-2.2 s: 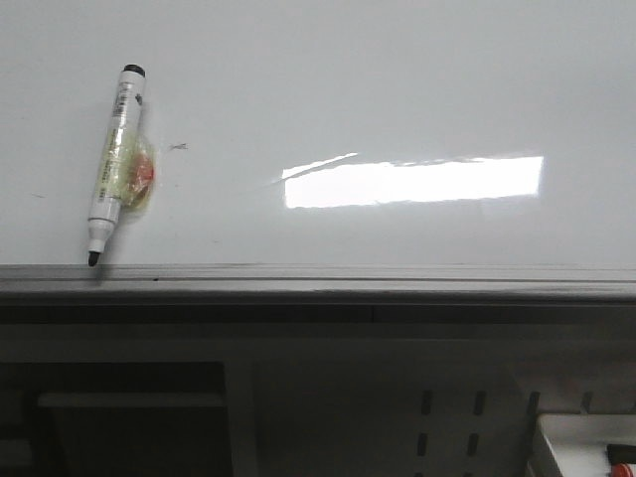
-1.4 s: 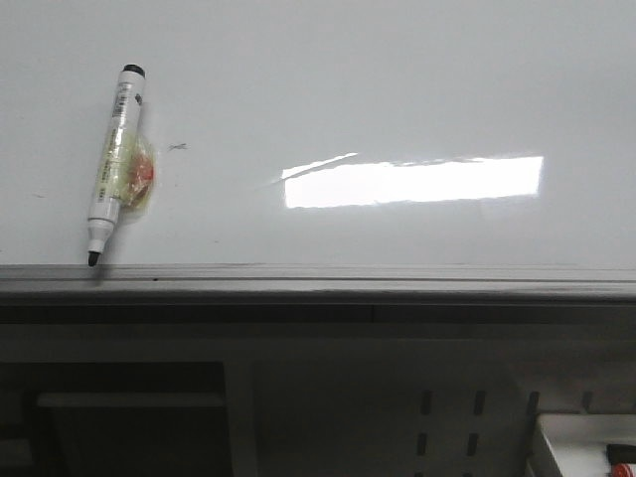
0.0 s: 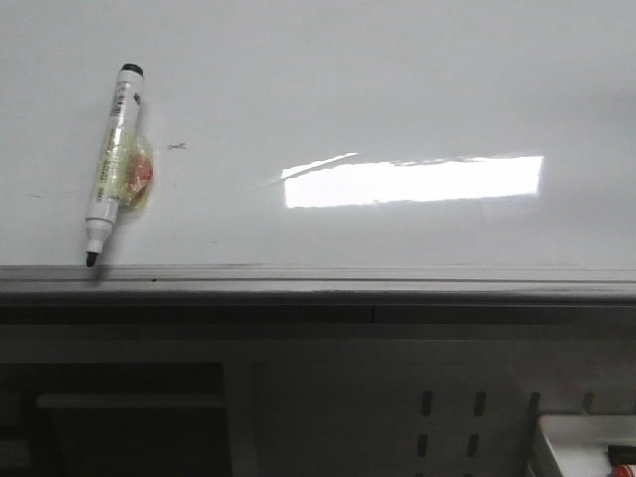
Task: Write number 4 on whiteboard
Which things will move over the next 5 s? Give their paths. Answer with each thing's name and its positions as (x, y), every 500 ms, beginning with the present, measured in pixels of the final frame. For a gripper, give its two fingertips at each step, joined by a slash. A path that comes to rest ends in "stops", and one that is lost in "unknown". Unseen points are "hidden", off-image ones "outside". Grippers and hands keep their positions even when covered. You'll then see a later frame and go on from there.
white marker with taped red magnet: (116, 163) (116, 163) (116, 163) (116, 163) (116, 163) (116, 163) (116, 163) (116, 163) (152, 101) (195, 59) (253, 91)
robot's left gripper: outside outside outside/(19, 144) (50, 187)/(94, 163) (45, 164)/(90, 139) (49, 165)/(93, 140) (60, 156)/(103, 134) (112, 184)/(154, 163) (150, 222)/(162, 216) (226, 106)/(230, 107) (268, 148)/(260, 163)

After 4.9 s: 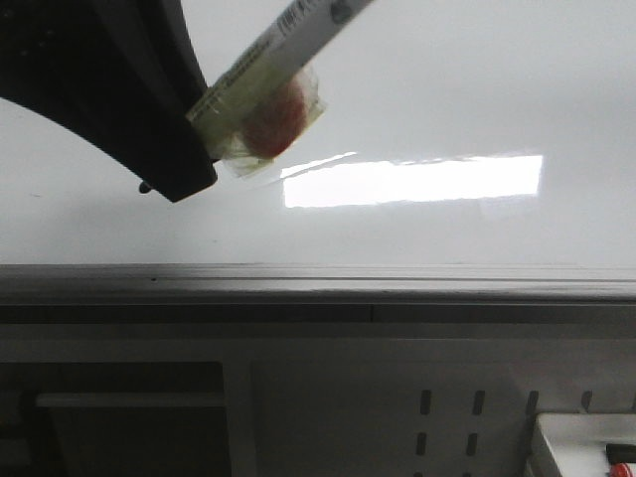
white marker with taped red magnet: (252, 89) (255, 96) (244, 65) (230, 48) (218, 50) (214, 88) (327, 89) (463, 48) (469, 27) (473, 23) (477, 26)
robot's left gripper: (262, 143)/(255, 158) (267, 150)/(259, 166) (270, 115)/(263, 131) (256, 75)/(248, 91) (242, 89)/(233, 106) outside/(240, 14) outside outside stops
robot's right gripper: outside (426, 118)/(441, 74) (255, 173)/(321, 128) (203, 96)/(288, 88) (248, 105)/(271, 101) (245, 120)/(267, 114) (420, 217)/(431, 200) (594, 139)/(600, 126) (600, 86)/(609, 78) (598, 93)/(608, 84) (601, 106)/(610, 95)

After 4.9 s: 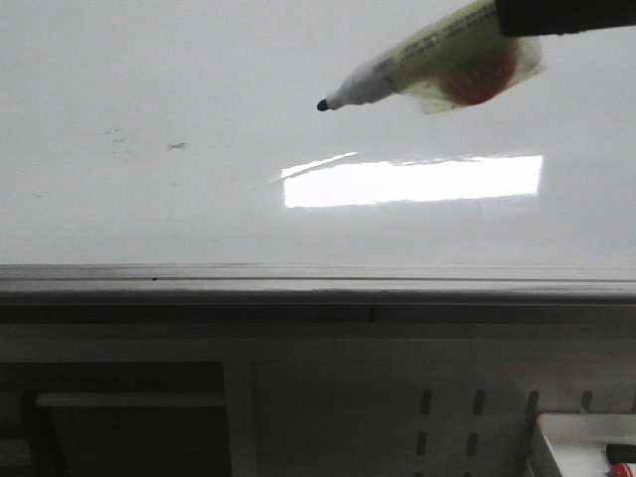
white marker with taped red magnet: (475, 35) (473, 12) (450, 19) (432, 26) (425, 53) (418, 76) (410, 76) (404, 86) (382, 119) (372, 131) (391, 73)
robot's right gripper: (598, 116)/(607, 102) (599, 65)/(612, 58) (543, 72)/(559, 66) (528, 59)/(544, 52) (509, 63)/(526, 57) (461, 129)/(477, 121) (456, 133)/(472, 126) (462, 134)/(478, 127) (381, 222)/(397, 212) (451, 188)/(467, 181) (571, 196)/(587, 189)

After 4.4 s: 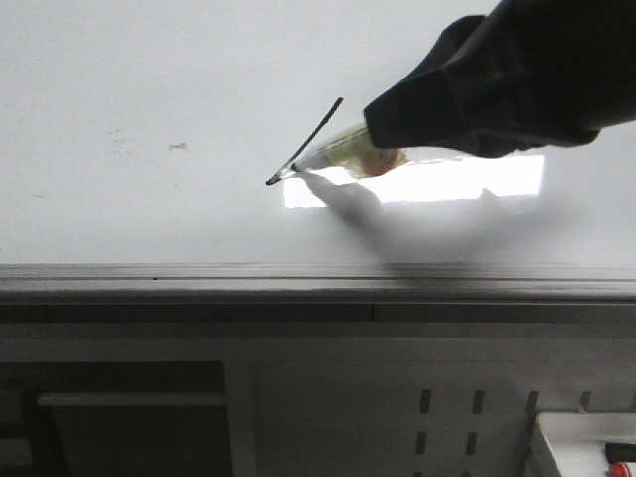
white marker with taped red magnet: (369, 142) (388, 85) (407, 27) (425, 34) (438, 57) (430, 74) (418, 91) (404, 170) (325, 158) (202, 86) (79, 14)
robot's right gripper: (418, 209)/(433, 200) (569, 196)/(585, 189) (494, 76)/(510, 71) (493, 102)/(509, 96) (495, 102)/(512, 97) (480, 120)/(496, 115) (472, 146)/(487, 140) (456, 290)/(471, 280) (442, 105)/(459, 96) (429, 114)/(442, 95) outside

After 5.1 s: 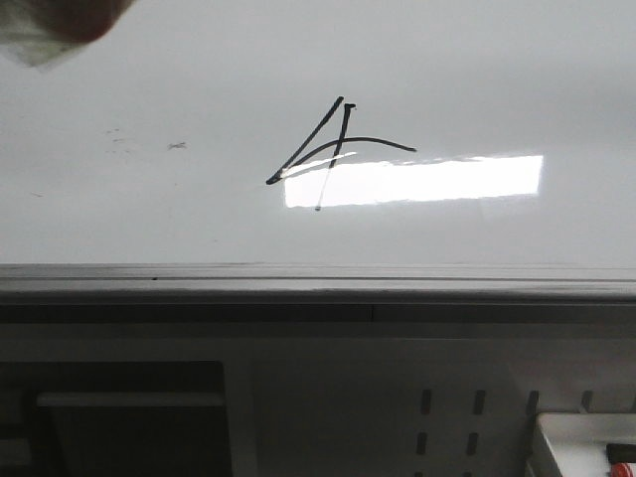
white marker with taped red magnet: (55, 0) hidden hidden hidden hidden hidden hidden (137, 26) (156, 60) (176, 93) (186, 113)
robot's left gripper: outside outside outside outside outside outside outside (169, 18)/(181, 20) (167, 146)/(183, 145) (214, 103)/(230, 100) (227, 138)/(243, 135)

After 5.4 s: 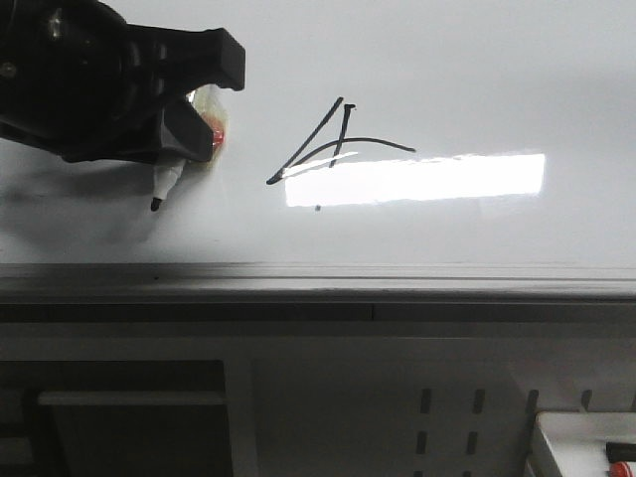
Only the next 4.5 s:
robot's left gripper: (227, 139)/(243, 136) (226, 142)/(242, 138) (213, 144)/(243, 135) (205, 144)/(254, 130) (192, 140)/(260, 120) (140, 76)/(217, 45) outside outside stops

